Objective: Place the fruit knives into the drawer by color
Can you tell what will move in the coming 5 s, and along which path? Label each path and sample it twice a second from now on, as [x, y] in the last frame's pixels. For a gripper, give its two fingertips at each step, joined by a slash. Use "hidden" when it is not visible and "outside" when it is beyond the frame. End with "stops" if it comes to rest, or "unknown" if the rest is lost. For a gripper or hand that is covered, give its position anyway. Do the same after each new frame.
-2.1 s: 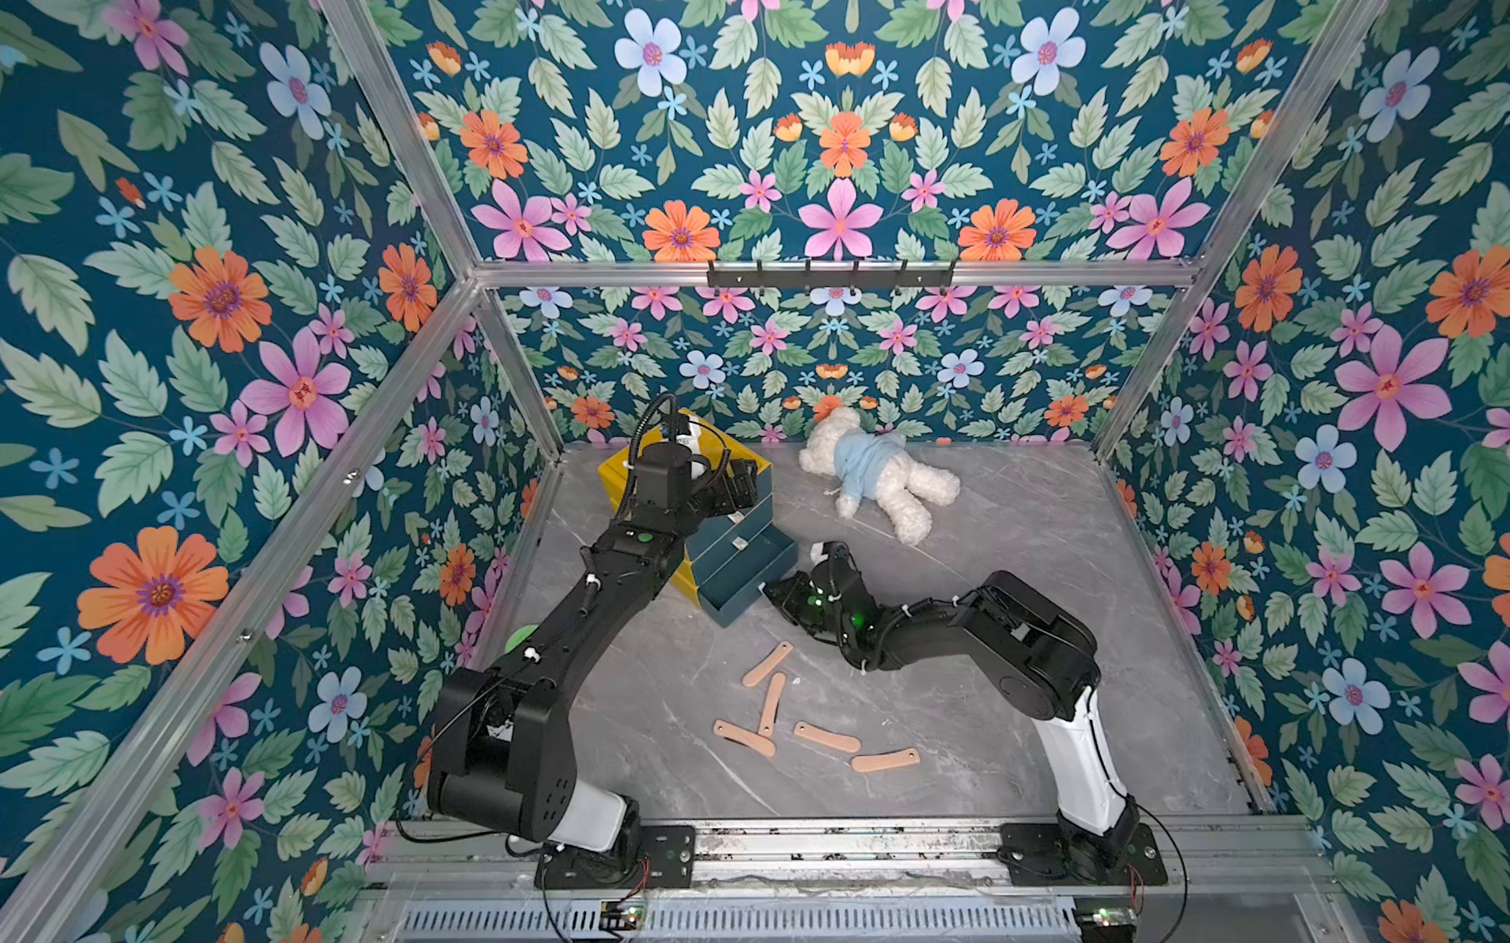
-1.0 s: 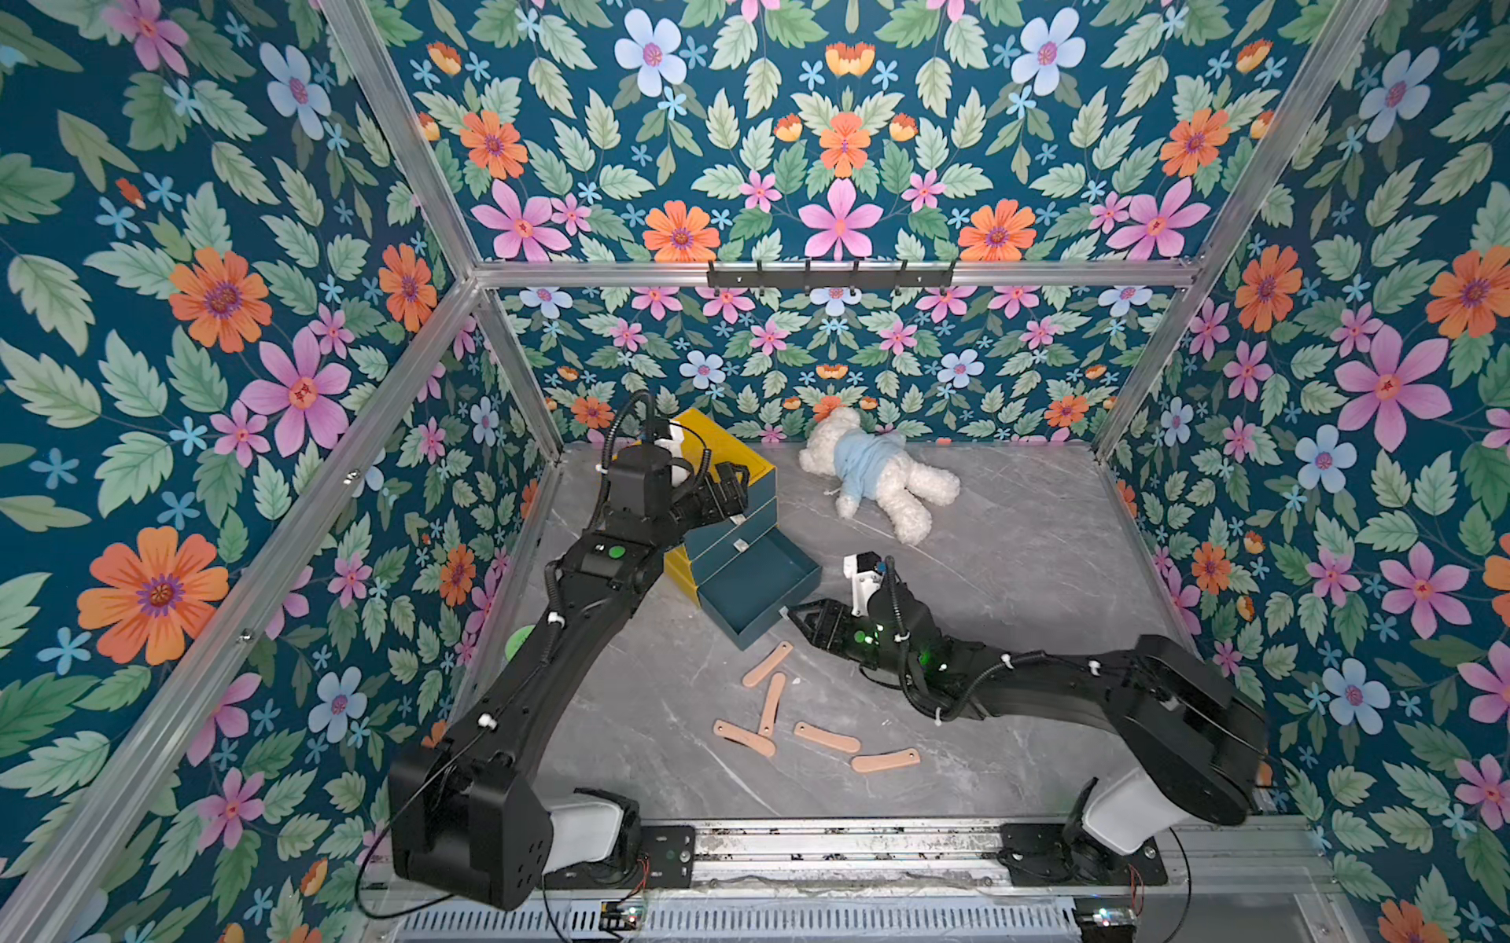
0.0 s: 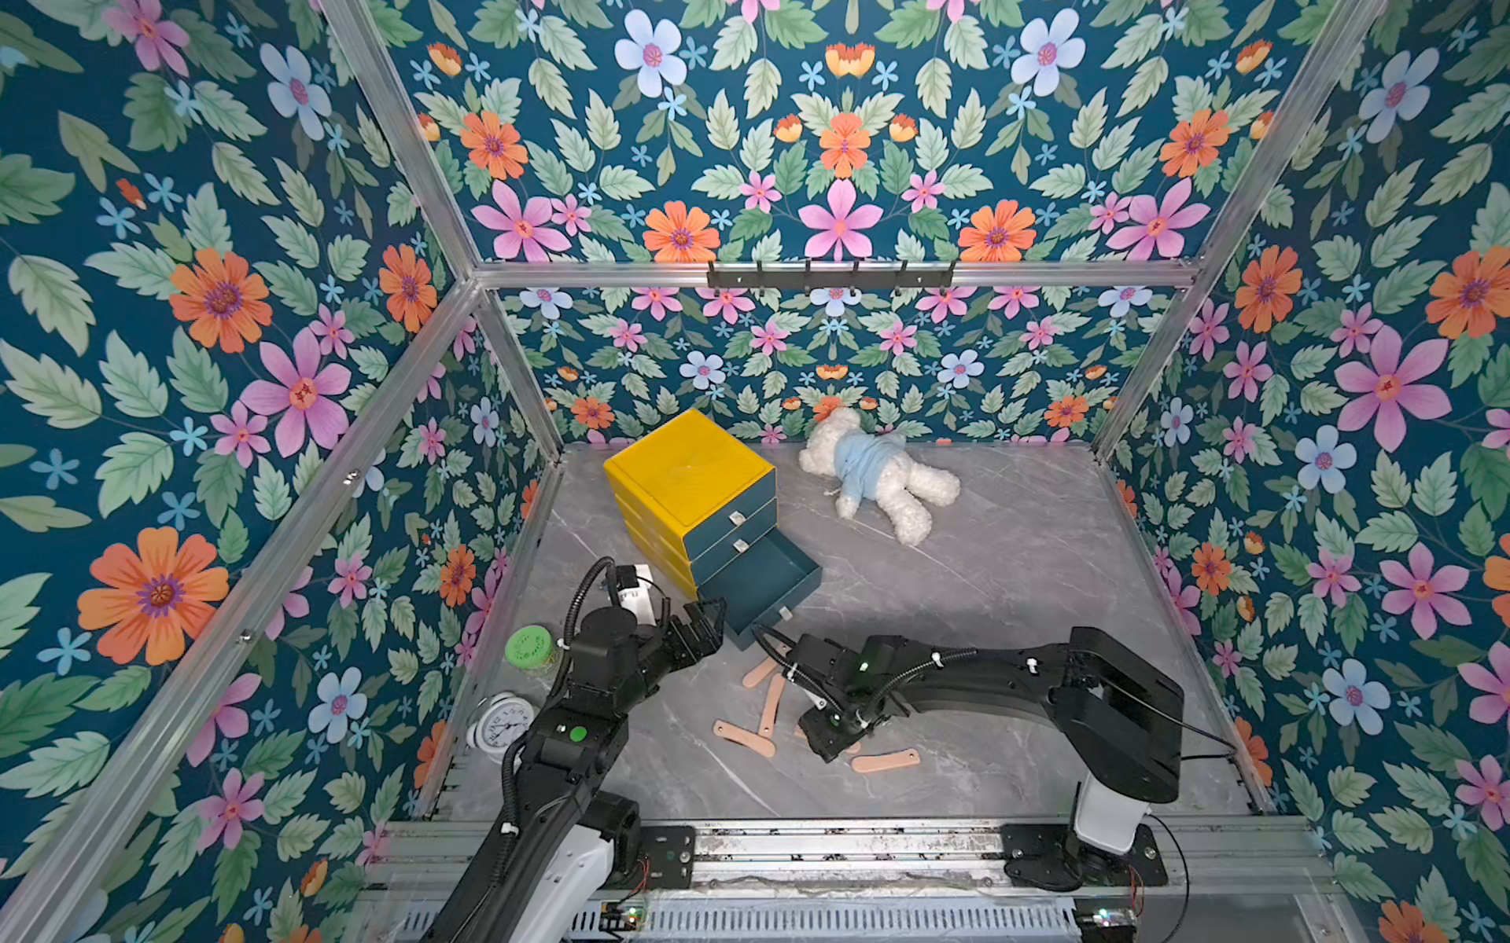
pink fruit knife: [826, 738] [827, 739] [828, 740] [825, 679] [802, 602] [781, 580] [769, 582] stops
left gripper: [717, 604]/[722, 639] [718, 604]/[722, 640] [719, 604]/[722, 641] [723, 608]/[724, 646] [727, 612]/[727, 650] [732, 613]/[731, 651] [736, 611]/[734, 648] [817, 658]/[796, 700] [893, 730]/[876, 771] [903, 749]/[890, 781] [895, 754]/[888, 776]
right gripper: [814, 745]/[833, 724] [818, 746]/[832, 729] [823, 747]/[831, 734] [823, 691]/[830, 679] [799, 612]/[806, 600] [780, 571]/[787, 561] [781, 554]/[793, 533] [867, 584]/[888, 567] [929, 616]/[933, 594] [943, 624]/[942, 600] [945, 626]/[943, 601]

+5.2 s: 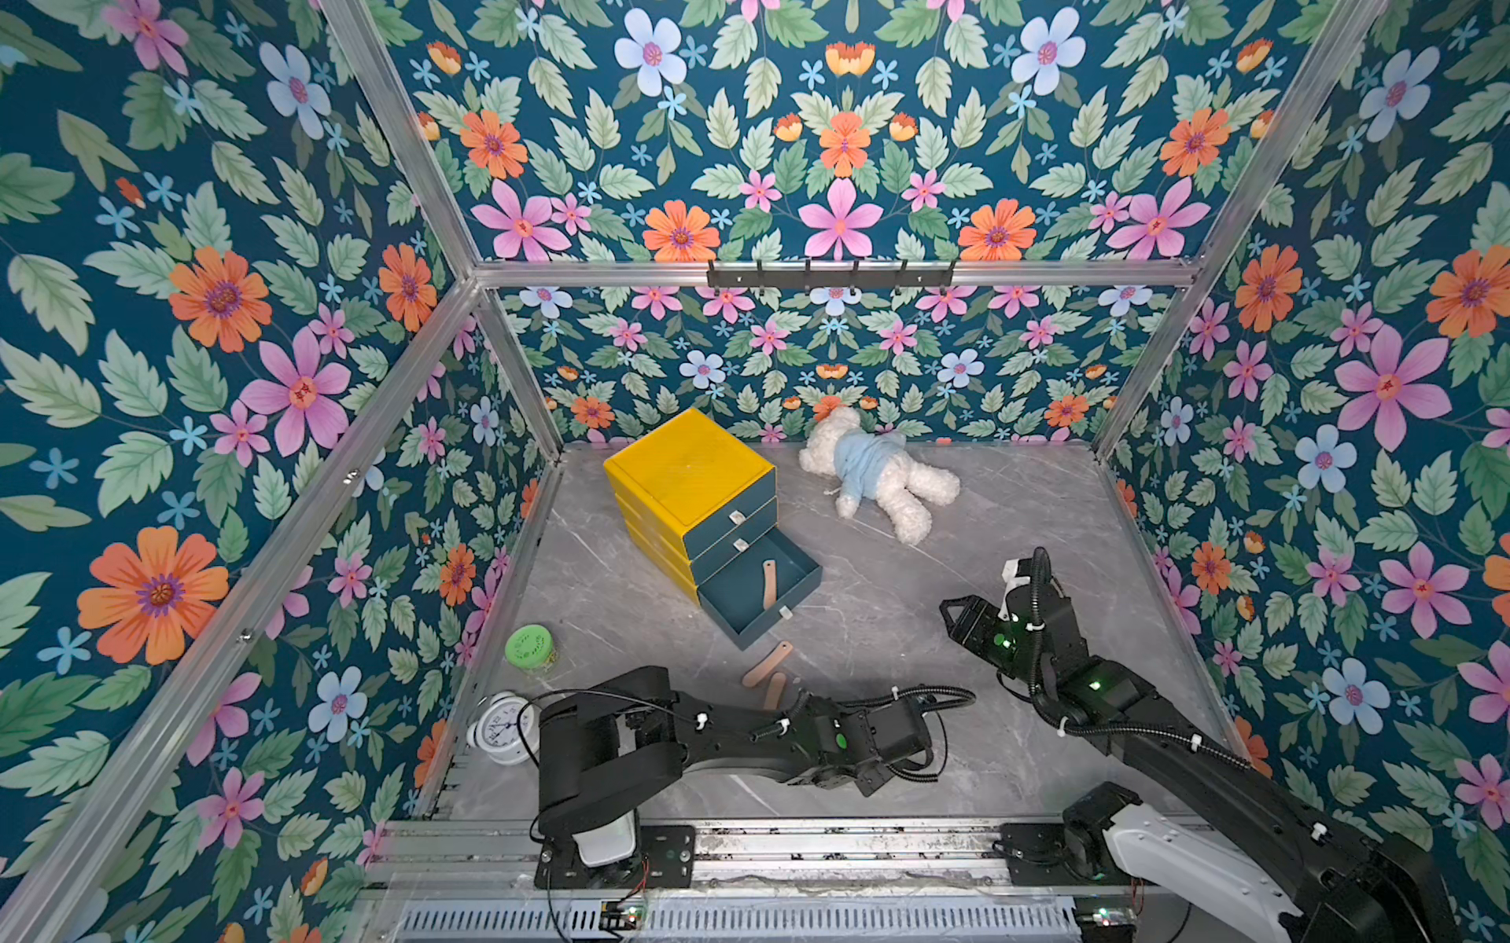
pink fruit knife: hidden [746, 738] [746, 738] [746, 738] [746, 738] [746, 738] [746, 738] hidden hidden [763, 685] [768, 586]
left gripper: [892, 757]/[887, 773] [850, 666]/[850, 681] [810, 600]/[816, 611] [788, 584]/[805, 601] [761, 587]/[776, 619] [719, 586]/[733, 629] [683, 581]/[702, 632] [678, 578]/[699, 632] [681, 580]/[702, 633] [687, 586]/[706, 638] [691, 593]/[710, 645]
right gripper: [946, 627]/[944, 601] [945, 627]/[942, 601] [942, 627]/[938, 601] [930, 630]/[924, 604] [840, 657]/[849, 634] [766, 706]/[783, 685] [734, 746]/[750, 727] [735, 754]/[746, 741] [745, 747]/[753, 735] [767, 701]/[774, 689] [765, 600]/[772, 589]

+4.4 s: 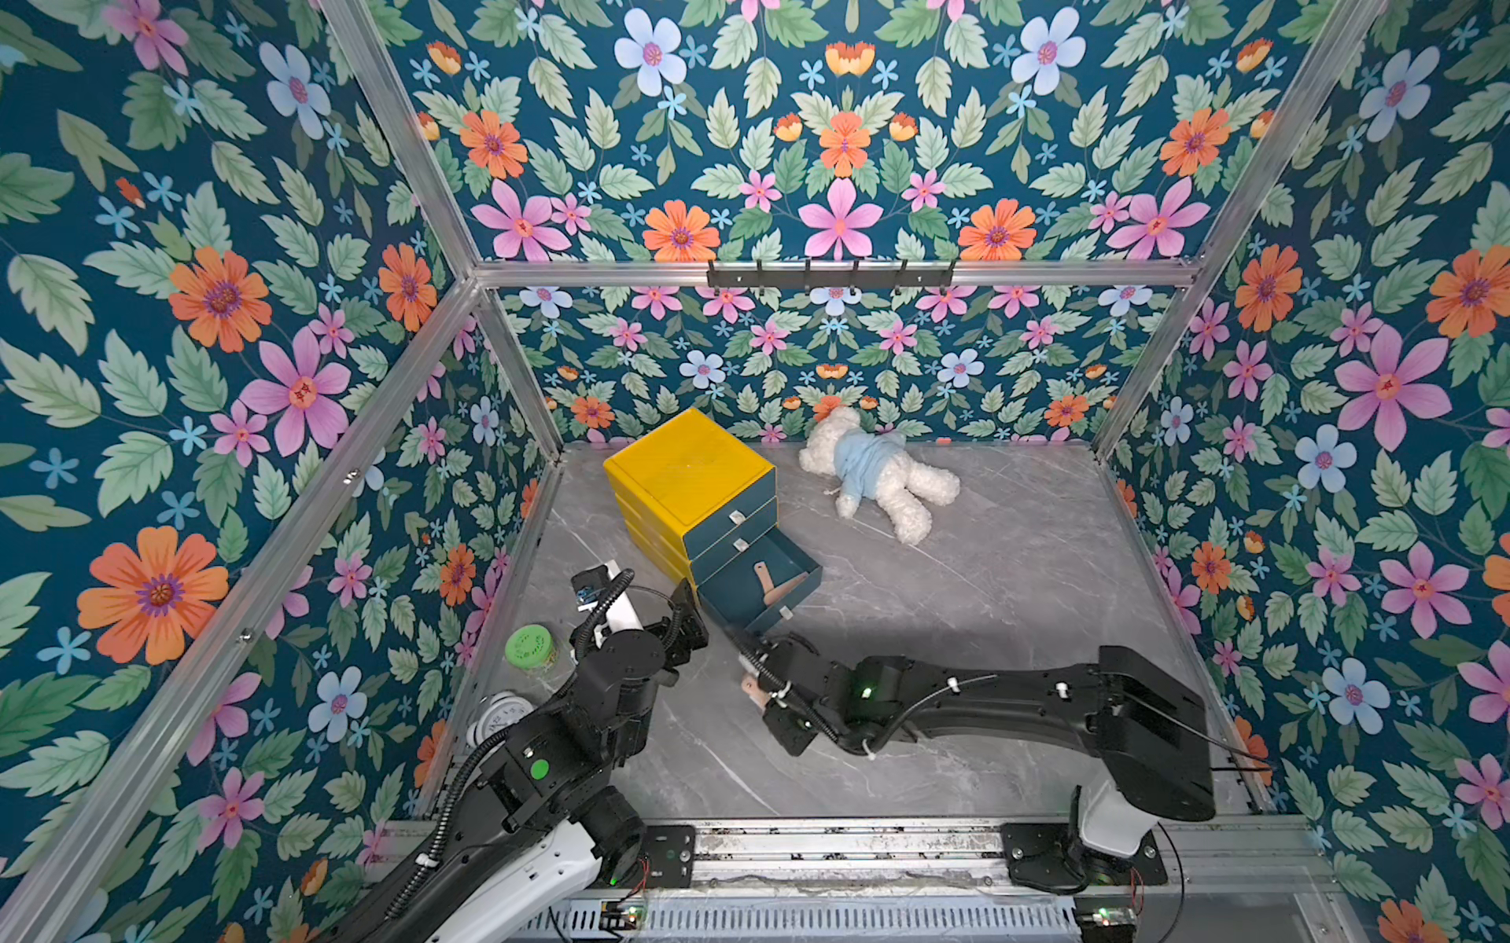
pink fruit knife: [762, 698] [768, 599] [764, 582] [743, 592] [743, 592] [743, 592] [743, 592] [743, 592] [743, 592] [743, 592] hidden
left gripper: [687, 585]/[705, 637] [690, 592]/[709, 644] [700, 603]/[715, 655] [723, 620]/[735, 670] [755, 664]/[768, 697] [760, 707]/[786, 715] [760, 714]/[788, 717] [762, 716]/[778, 719] [758, 728]/[772, 730] [776, 682]/[790, 684] [776, 606]/[787, 611]
right gripper: [767, 714]/[774, 703] [765, 614]/[772, 602] [763, 575]/[770, 565] [785, 577]/[798, 556] [831, 614]/[838, 595] [864, 644]/[861, 624] [872, 646]/[868, 622] [881, 646]/[874, 620] stops

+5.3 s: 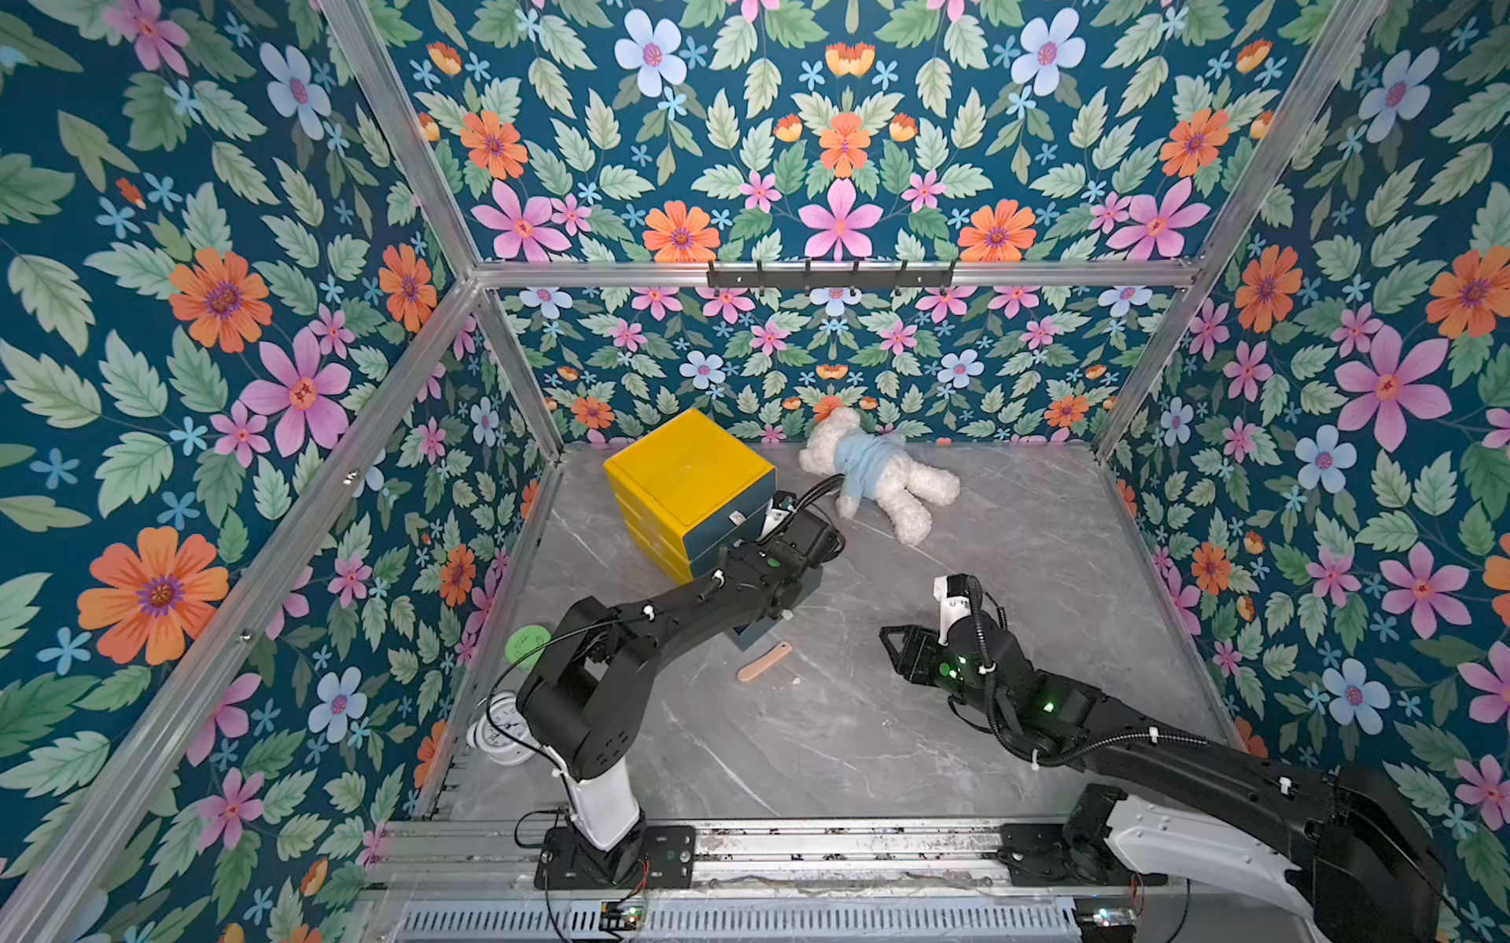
pink fruit knife: [764, 662] [764, 662] [764, 662] [764, 662] [761, 669] [744, 688] [734, 686] hidden hidden [793, 637] [787, 594]
left gripper: [767, 592]/[776, 599] [757, 589]/[783, 606] [779, 606]/[793, 639] [755, 623]/[764, 666] [742, 629]/[749, 677] [722, 621]/[731, 676] [690, 610]/[703, 666] [670, 608]/[691, 663] [678, 608]/[694, 666] [693, 616]/[707, 672] [701, 620]/[714, 674]
right gripper: [890, 653]/[882, 627] [880, 653]/[873, 632] [830, 651]/[830, 634] [807, 642]/[810, 627] [776, 651]/[783, 639] [744, 693]/[751, 681] [728, 694]/[736, 683] [714, 697]/[724, 686] [740, 710]/[749, 698] [779, 674]/[786, 662] [783, 604]/[790, 593]

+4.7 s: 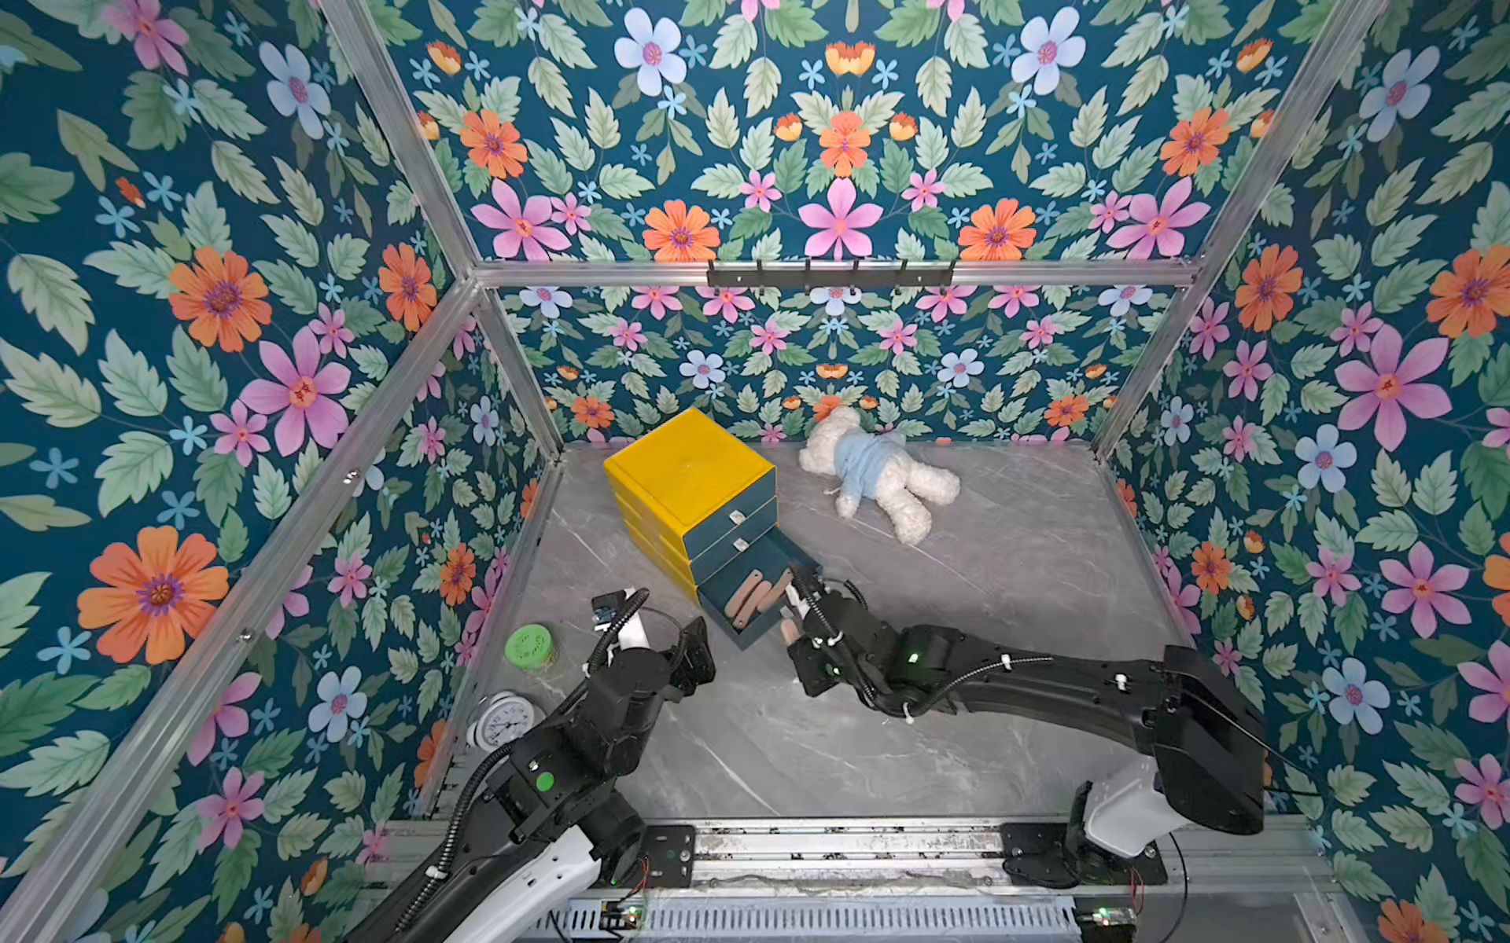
pink fruit knife: [793, 637] [783, 573] [777, 574] [770, 575] [769, 575] [766, 571] [755, 560] hidden hidden hidden hidden
left gripper: [698, 620]/[713, 674] [703, 620]/[715, 674] [710, 601]/[722, 653] [717, 581]/[729, 631] [724, 497]/[736, 540] [728, 462]/[742, 502] [733, 462]/[745, 500] [734, 462]/[746, 500] [734, 462]/[746, 500] [721, 467]/[736, 508] [664, 492]/[688, 533]
right gripper: [793, 653]/[800, 641] [779, 580]/[786, 568] [776, 585]/[787, 569] [774, 589]/[788, 570] [789, 608]/[798, 595] [784, 612]/[792, 603] [767, 596]/[774, 587] [750, 575]/[757, 568] [747, 571]/[754, 564] [765, 573]/[773, 561] [828, 595]/[826, 577]

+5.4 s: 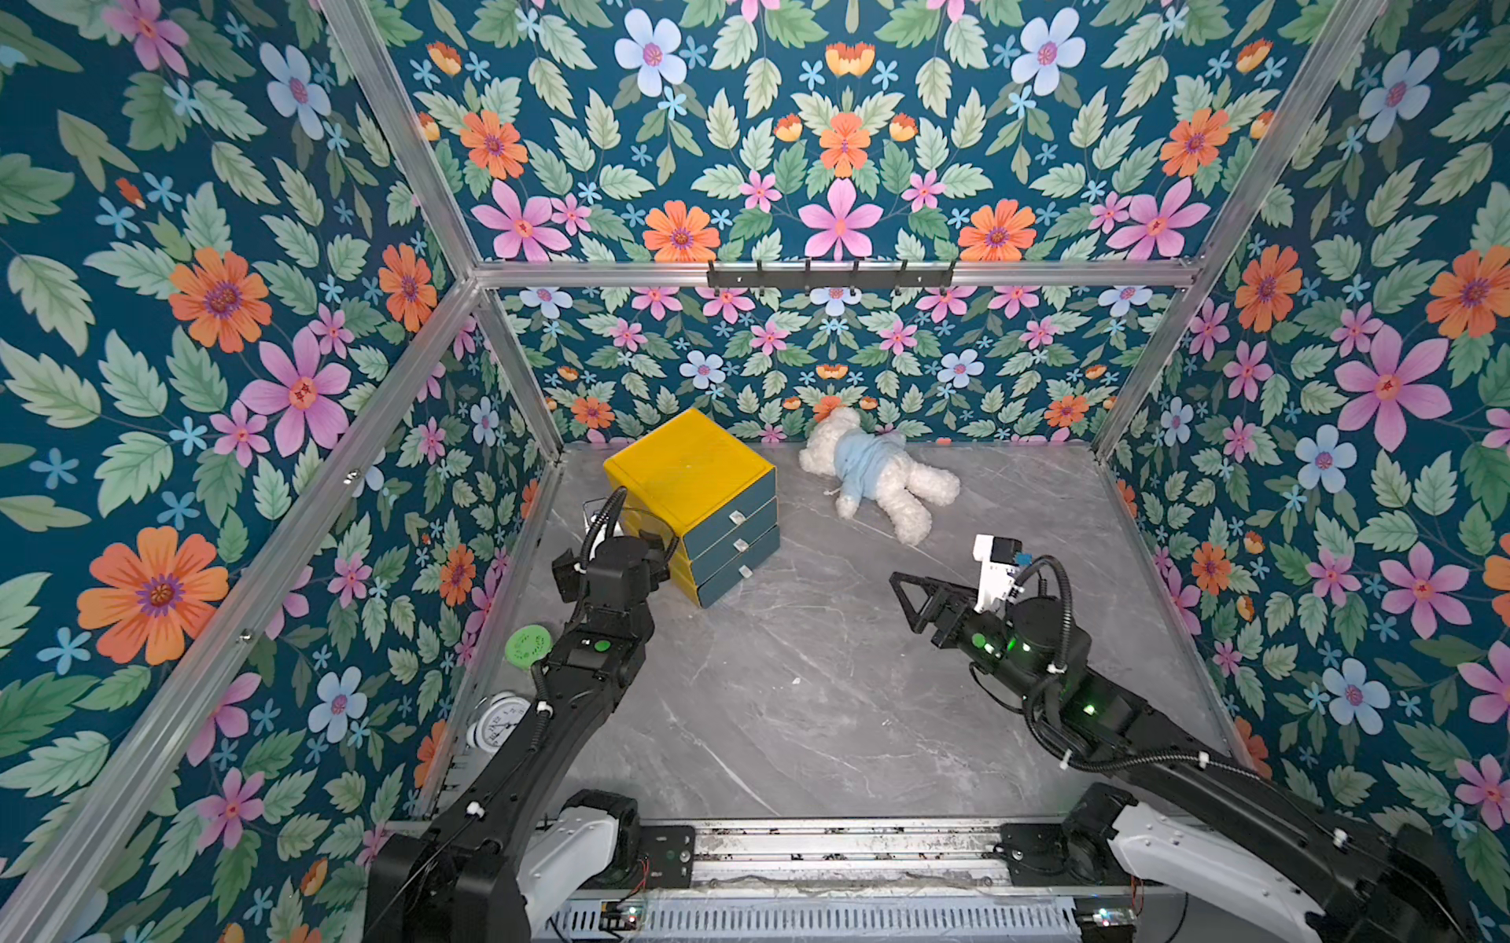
left gripper: [628, 535]/[668, 561] [618, 565]/[668, 577] [618, 562]/[670, 574] [618, 575]/[668, 589] stops
right gripper: [915, 629]/[892, 575] [929, 643]/[913, 587] [927, 633]/[913, 579] [960, 623]/[959, 572] [1025, 628]/[1041, 590] [1012, 607]/[1026, 569] [1012, 611]/[1024, 573] [1012, 611]/[1024, 573] [1012, 611]/[1024, 573] [1019, 596]/[1033, 554] [1029, 578]/[1045, 528]

